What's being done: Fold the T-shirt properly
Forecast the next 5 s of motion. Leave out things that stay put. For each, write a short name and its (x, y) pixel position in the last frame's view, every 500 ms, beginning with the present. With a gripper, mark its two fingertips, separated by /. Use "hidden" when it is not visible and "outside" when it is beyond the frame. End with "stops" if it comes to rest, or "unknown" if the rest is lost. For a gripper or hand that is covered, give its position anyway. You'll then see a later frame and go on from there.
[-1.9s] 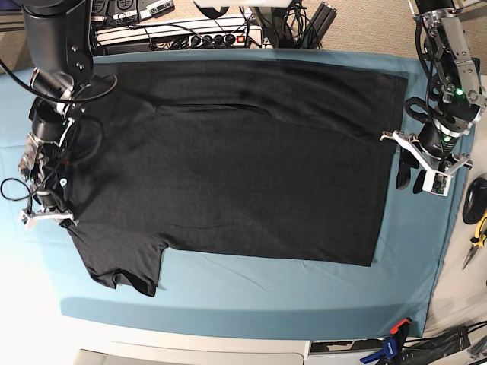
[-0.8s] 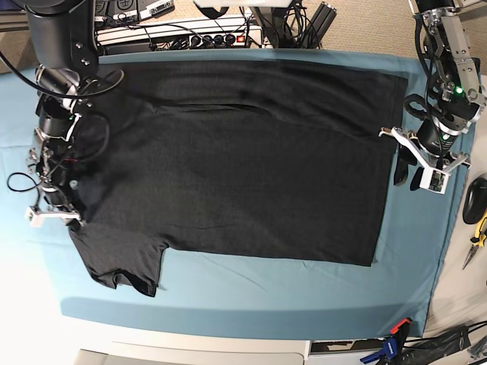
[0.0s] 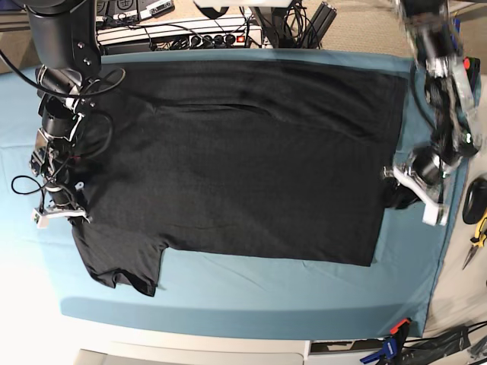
black T-shirt: (221, 163) (221, 163) (221, 163) (221, 163) (221, 163) (221, 163) (221, 163) (221, 162) (221, 162) (221, 159) (221, 151)
robot's left gripper: (399, 208)/(388, 207) (382, 251)/(373, 253) (384, 238)/(373, 239) (365, 244)/(356, 248) (392, 240)/(381, 244) (379, 238)/(369, 241) (370, 239)/(360, 242) (366, 240)/(365, 240) (366, 240)/(365, 241) (361, 243)/(360, 244) (376, 244)/(376, 244)
robot's right gripper: (88, 220)/(87, 219) (88, 220)/(87, 219) (88, 220)/(87, 219) (90, 221)/(89, 220) (90, 220)/(89, 219) (90, 220)/(89, 219) (90, 220)/(89, 219) (90, 220)/(89, 219) (96, 222)/(95, 221) (80, 221)/(79, 220) (79, 204)/(77, 204)

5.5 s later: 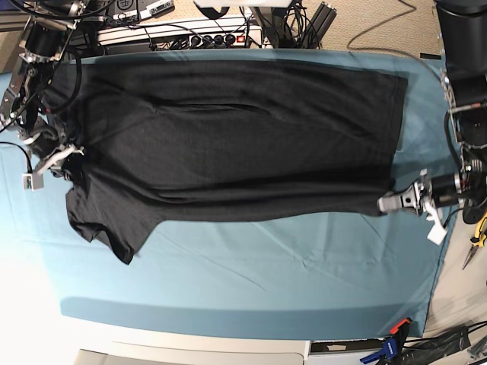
black T-shirt: (221, 144) (219, 133) (218, 128) (218, 125) stops
robot's left gripper: (384, 210)/(383, 211) (387, 185)/(386, 186) (402, 195)/(401, 195) (401, 170)/(400, 170) (398, 155)/(397, 155) (397, 151)/(397, 151) (401, 148)/(394, 149) (401, 170)/(393, 165) (397, 179)/(388, 171) stops
robot's right gripper: (85, 175)/(83, 175) (72, 162)/(70, 162) (73, 143)/(72, 143) (72, 141)/(71, 142) (70, 141)/(69, 141) (68, 140)/(66, 140) (67, 143)/(54, 146) (19, 202)/(6, 199) (70, 215)/(61, 208) (98, 214)/(88, 209) (108, 210)/(107, 209)

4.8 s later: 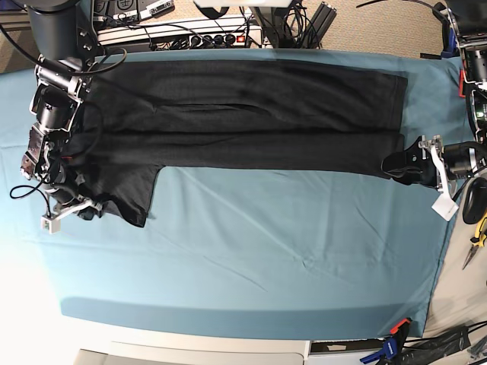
robot's left gripper: (397, 179)/(388, 171) (397, 179)/(388, 171) (397, 179)/(388, 171) (397, 179)/(388, 171) (397, 179)/(388, 171) (397, 179)/(388, 171) (395, 163)/(386, 155) (420, 159)/(407, 156) (426, 142)/(413, 142) (407, 134)/(396, 134) (398, 136)/(387, 137)
robot's right gripper: (100, 211)/(99, 210) (105, 202)/(104, 202) (127, 149)/(126, 150) (142, 101)/(141, 102) (147, 82)/(147, 82) (149, 75)/(137, 83) (88, 133)/(73, 139) (91, 149)/(77, 152) (119, 150)/(104, 156) (122, 152)/(107, 158) (122, 153)/(106, 160)

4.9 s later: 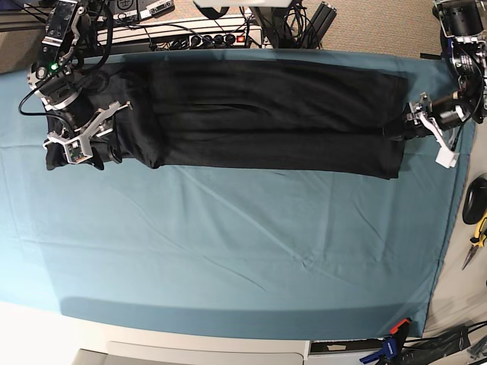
black T-shirt: (221, 115) (221, 115) (221, 115) (221, 114) (198, 114) (178, 113) (169, 113) (163, 113) (160, 113) stops
robot's left gripper: (402, 136)/(390, 136) (394, 137)/(383, 138) (387, 138)/(383, 139) (381, 141)/(380, 140) (342, 134)/(341, 133) (228, 124)/(227, 122) (205, 134)/(204, 132) (186, 126)/(185, 124) (185, 133)/(183, 131) (168, 140)/(160, 127) (149, 113)/(141, 96)
robot's right gripper: (122, 153)/(106, 160) (122, 154)/(106, 160) (122, 154)/(106, 160) (90, 154)/(74, 154) (53, 148)/(38, 145) (62, 120)/(50, 116) (66, 133)/(54, 129) stops

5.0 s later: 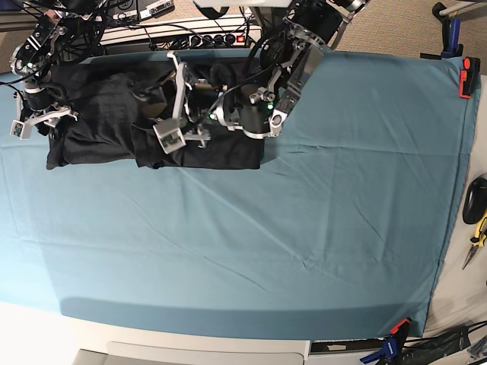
robot's left gripper: (149, 113)/(141, 96) (191, 133)/(190, 133) (210, 122)/(209, 122) (164, 99)/(164, 98) (208, 135)/(208, 135) (207, 145)/(207, 144) (191, 146)/(190, 146) (182, 149)/(181, 149) (185, 125)/(184, 125) (156, 109)/(156, 108) (155, 113)/(155, 113)

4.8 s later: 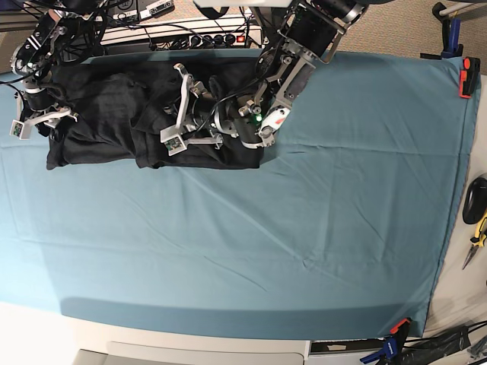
robot's left gripper: (167, 106)/(167, 106) (155, 129)/(155, 128) (183, 198)/(183, 197) (150, 139)/(150, 139) (178, 122)/(178, 121) (217, 180)/(217, 179) (208, 186)/(208, 185) (265, 184)/(264, 183) (329, 233)/(314, 216) (459, 242)/(441, 236) (463, 220)/(445, 214)
robot's right gripper: (67, 135)/(55, 131) (67, 136)/(56, 131) (67, 136)/(56, 131) (67, 136)/(56, 132) (67, 137)/(56, 132) (67, 137)/(56, 132) (67, 137)/(56, 132) (28, 148)/(10, 138) (49, 139)/(41, 127) (87, 137)/(77, 129) (86, 123)/(77, 116)

